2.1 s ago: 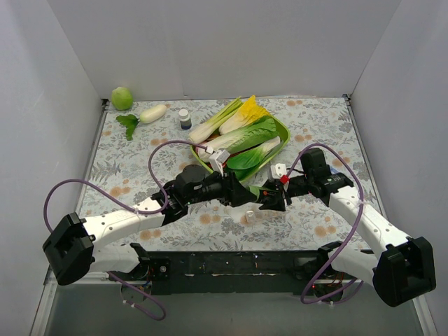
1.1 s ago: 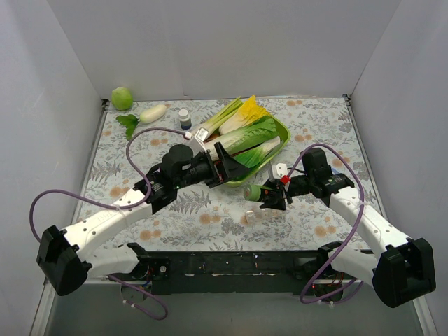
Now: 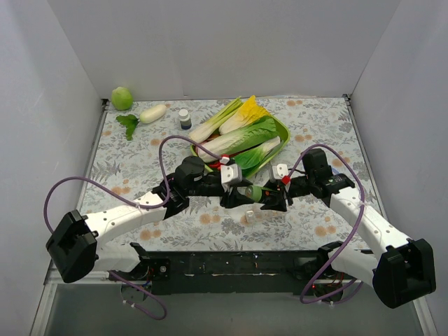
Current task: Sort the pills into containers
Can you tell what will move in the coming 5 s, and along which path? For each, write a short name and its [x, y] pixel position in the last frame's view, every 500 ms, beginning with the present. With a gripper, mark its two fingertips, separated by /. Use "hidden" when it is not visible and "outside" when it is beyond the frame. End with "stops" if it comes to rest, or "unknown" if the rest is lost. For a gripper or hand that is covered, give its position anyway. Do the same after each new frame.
green pill bottle: [265, 195] [265, 193] [267, 189] [267, 188] [267, 188] [279, 166] [298, 122] [329, 87] [341, 73] [315, 115] [275, 187]
green bottle cap: [252, 193] [254, 190] [255, 186] [255, 185] [238, 177] [194, 194] [179, 198] [179, 197] [179, 197] hidden hidden
robot's left gripper: [253, 189]/[254, 199] [250, 185]/[256, 191] [250, 187]/[258, 180] [250, 185]/[257, 176] [234, 177]/[241, 169] [182, 201]/[191, 194] [164, 203]/[182, 188] [169, 189]/[189, 180] [178, 180]/[196, 181] [185, 182]/[200, 189] [190, 182]/[202, 196]
robot's right gripper: [260, 207]/[258, 192] [260, 204]/[258, 189] [261, 200]/[260, 186] [260, 199]/[260, 184] [261, 199]/[261, 184] [269, 187]/[272, 174] [270, 131]/[277, 121] [285, 126]/[291, 114] [315, 68]/[321, 55] [289, 131]/[293, 115] [270, 201]/[270, 186]

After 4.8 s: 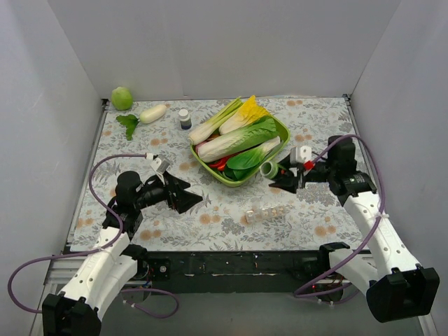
green pill bottle: [278, 173] [273, 203] [273, 210] stops
robot's left gripper: [190, 184]/[202, 197] [187, 179]/[201, 192] stops
robot's right gripper: [269, 183]/[270, 167] [272, 215]/[270, 201] [274, 221]/[273, 208] [279, 220]/[277, 207] [281, 221]/[279, 208] [282, 222]/[280, 209] [282, 221]/[280, 208] stops

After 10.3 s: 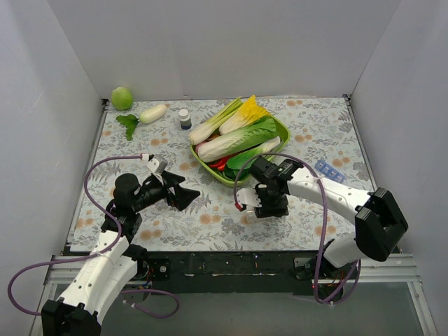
green pill bottle: [269, 210] [279, 160] [302, 106] [283, 146] [274, 193] [274, 210] stops
robot's right gripper: [278, 216]/[275, 203] [275, 172]/[279, 156] [288, 115]/[295, 103] [265, 156]/[268, 139] [266, 208]/[267, 192] [278, 220]/[276, 206] [282, 221]/[280, 208] stops

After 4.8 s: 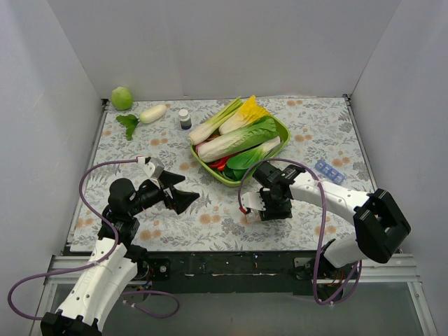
green pill bottle: [272, 212] [272, 212] [271, 209] [270, 205] [268, 192] [268, 187] [267, 188] [267, 197] stops
green bottle cap: hidden hidden hidden hidden [179, 197] [179, 197] [180, 197] [206, 190] [232, 189] [249, 190] [255, 189]
robot's left gripper: [185, 177]/[199, 193] [185, 177]/[199, 193] [185, 177]/[199, 193] [184, 178]/[199, 190] [176, 183]/[195, 177] [173, 205]/[195, 198] [172, 197]/[187, 192] [194, 192]/[205, 189] [236, 184]/[240, 179] [249, 188]/[254, 183] [253, 187]/[259, 181]
robot's right gripper: [282, 218]/[279, 205] [282, 218]/[278, 204] [280, 218]/[277, 205] [276, 216]/[275, 202] [258, 197]/[262, 181] [254, 192]/[259, 176] [255, 197]/[259, 182] [256, 207]/[259, 191] [260, 206]/[263, 191] [260, 205]/[264, 191] [262, 201]/[266, 187]

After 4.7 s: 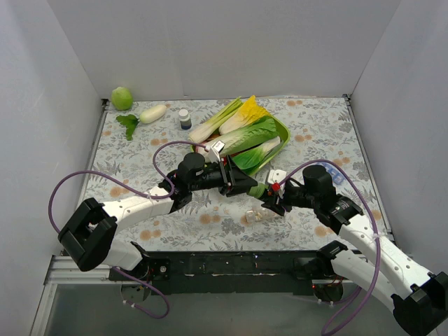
green pill bottle: [268, 194] [269, 194] [268, 195] [266, 201] [263, 200] [261, 198] [263, 196] [266, 193] [264, 198] [262, 203] [264, 198]
robot's left gripper: [252, 188]/[257, 183] [254, 188]/[260, 182] [256, 188]/[264, 183] [256, 191]/[262, 192] [249, 185]/[257, 194] [232, 164]/[243, 173] [244, 179]/[260, 178] [249, 184]/[262, 183] [255, 185]/[261, 190] [257, 185]/[261, 204] [229, 151]/[242, 165]
robot's right gripper: [261, 204]/[265, 190] [264, 203]/[267, 188] [264, 204]/[269, 191] [257, 216]/[259, 205] [252, 215]/[252, 204] [255, 210]/[256, 197] [257, 204]/[260, 189] [258, 202]/[261, 188] [256, 209]/[258, 195] [254, 219]/[251, 208] [256, 212]/[256, 198]

